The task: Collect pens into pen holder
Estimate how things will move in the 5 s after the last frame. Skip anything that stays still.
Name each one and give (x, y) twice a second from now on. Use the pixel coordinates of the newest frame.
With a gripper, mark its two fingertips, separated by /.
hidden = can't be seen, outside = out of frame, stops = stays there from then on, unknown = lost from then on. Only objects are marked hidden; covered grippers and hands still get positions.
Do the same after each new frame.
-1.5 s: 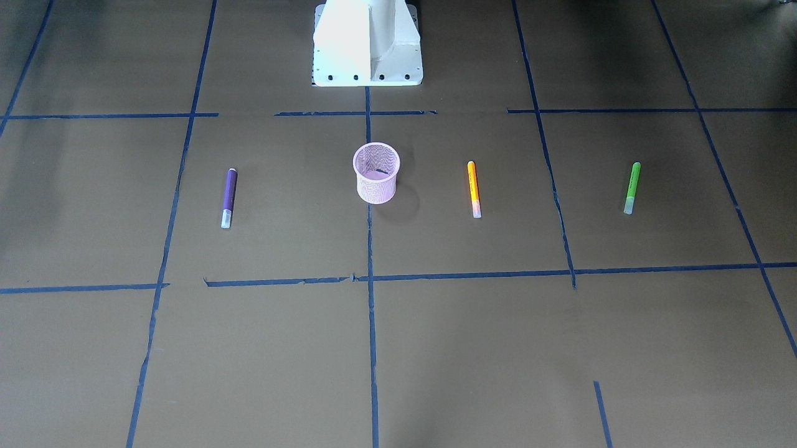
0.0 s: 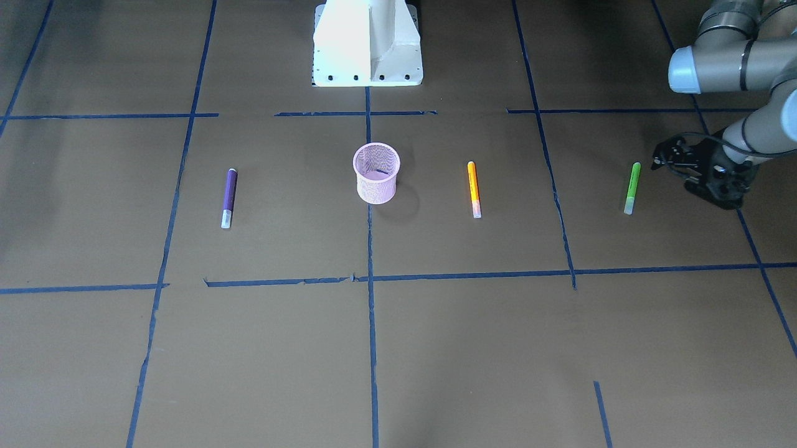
green highlighter pen: (633, 188) (633, 188) (633, 188) (633, 188) (633, 188) (631, 187) (615, 188) (560, 192) (500, 183) (437, 165) (387, 153)
robot's left gripper: (692, 186)/(653, 167) (661, 201)/(622, 184) (658, 201)/(620, 184) (652, 197)/(616, 181) (649, 195)/(619, 182) (643, 194)/(622, 184) (630, 189)/(624, 186) (578, 195)/(571, 192) (482, 190)/(473, 188) (419, 180)/(410, 178) (388, 165)/(379, 163)

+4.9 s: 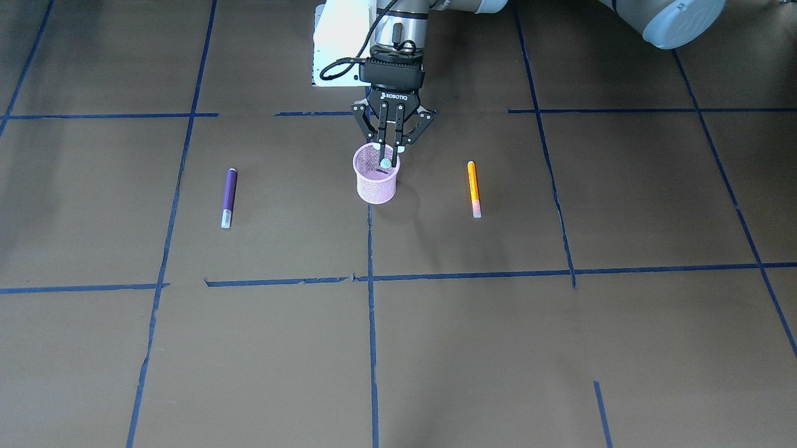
green highlighter pen: (389, 151) (381, 160) (373, 170) stops
robot's left gripper: (393, 167)/(383, 166) (381, 159)/(371, 158) (391, 159)/(355, 153) (438, 179)/(390, 171) (504, 190)/(456, 182) (521, 187)/(471, 180) (528, 185)/(479, 179) stops
robot's right gripper: outside outside outside outside outside outside outside outside outside outside (114, 226)/(105, 230)

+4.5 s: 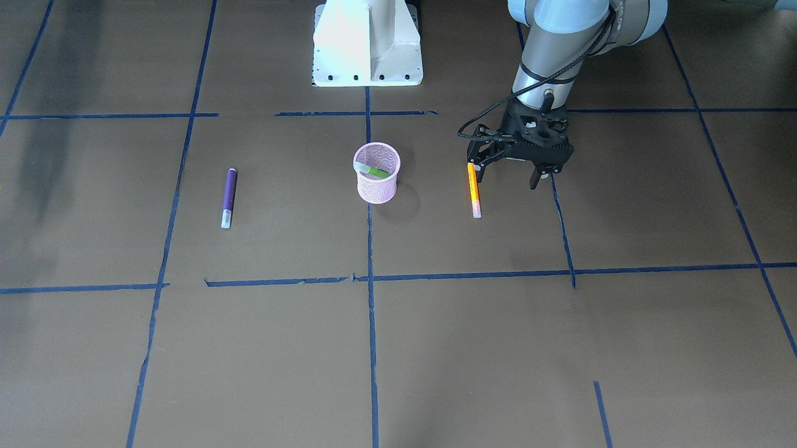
yellow highlighter pen: hidden hidden (320, 177) (339, 169) (369, 156) (371, 161) (373, 167) stops
robot's left gripper: (529, 187)/(480, 180) (529, 188)/(480, 182) (529, 189)/(480, 183) (529, 189)/(481, 183) (530, 189)/(482, 184) (530, 189)/(482, 184) (527, 193)/(480, 189) (509, 179)/(466, 175) (501, 172)/(460, 169) (494, 184)/(454, 183) (490, 194)/(454, 192)
robot's right gripper: outside (127, 226)/(119, 230) (284, 197)/(275, 201) (361, 157)/(352, 160) (379, 155)/(370, 158) (385, 161)/(376, 163) (396, 147)/(368, 155) (387, 138)/(340, 153) (316, 168)/(268, 181) (225, 172)/(178, 186) (189, 170)/(142, 186)

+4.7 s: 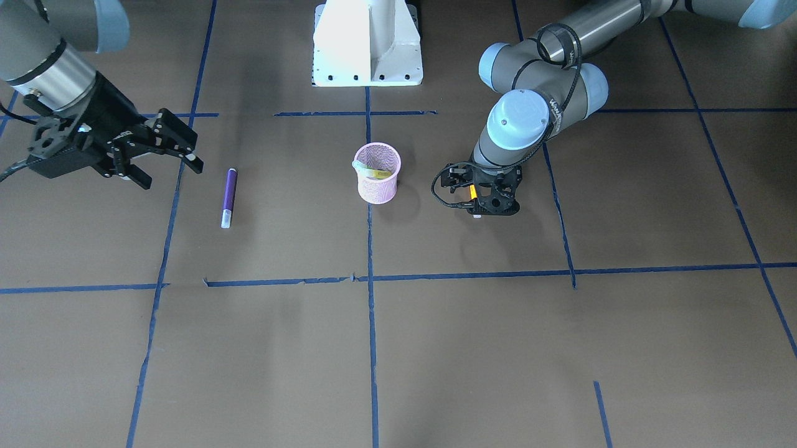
orange highlighter pen: (473, 189) (472, 189) (471, 189) (465, 185) (445, 172) (425, 161) (405, 154) (390, 152) (388, 160) (386, 167) (386, 167)
robot's left gripper: (492, 190)/(452, 189) (487, 194)/(456, 192) (482, 194)/(462, 193) (473, 191)/(465, 190) (455, 180)/(447, 179) (421, 161)/(412, 160) (398, 157)/(388, 156) (392, 165)/(383, 164) (410, 150)/(361, 142) (457, 165)/(406, 159) (503, 177)/(454, 172)
robot's right gripper: (200, 170)/(153, 186) (187, 170)/(140, 186) (187, 170)/(140, 185) (187, 169)/(140, 185) (178, 171)/(130, 187) (172, 175)/(124, 191) (169, 180)/(120, 194) (168, 181)/(119, 195) (183, 185)/(135, 197) (225, 195)/(177, 198) (254, 186)/(209, 186)

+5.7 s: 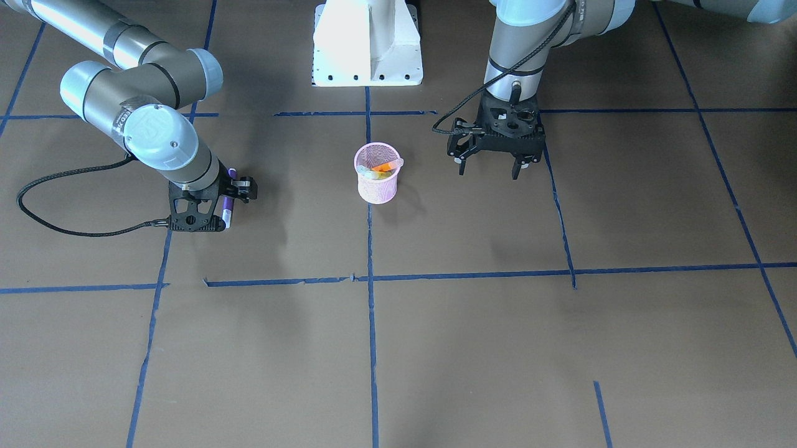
purple highlighter pen: (229, 198) (229, 198) (229, 198) (236, 195) (246, 191) (256, 187) (297, 166) (339, 143) (371, 131) (376, 145) (380, 159)
robot's right gripper: (248, 200)/(210, 199) (245, 202)/(213, 202) (243, 203)/(218, 203) (246, 204)/(223, 203) (239, 203)/(231, 203) (260, 193)/(252, 193) (321, 162)/(313, 163) (366, 150)/(357, 153) (381, 140)/(372, 142) (373, 147)/(364, 149) (382, 143)/(362, 147)

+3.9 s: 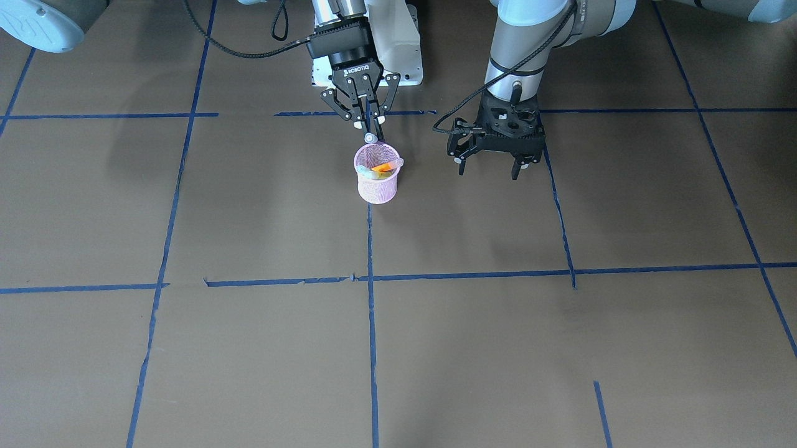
purple highlighter pen: (370, 127) (375, 141) (379, 156) (382, 165) stops
robot's left gripper: (511, 177)/(462, 173) (511, 178)/(462, 174) (510, 178)/(462, 174) (511, 179)/(463, 174) (547, 187)/(499, 180) (642, 184)/(593, 174) outside/(750, 150) outside outside outside outside
robot's right gripper: (381, 139)/(372, 141) (372, 147)/(364, 149) (377, 145)/(366, 147) (388, 139)/(359, 146) (344, 158)/(313, 166) (193, 204)/(160, 211) (7, 204)/outside outside outside outside outside

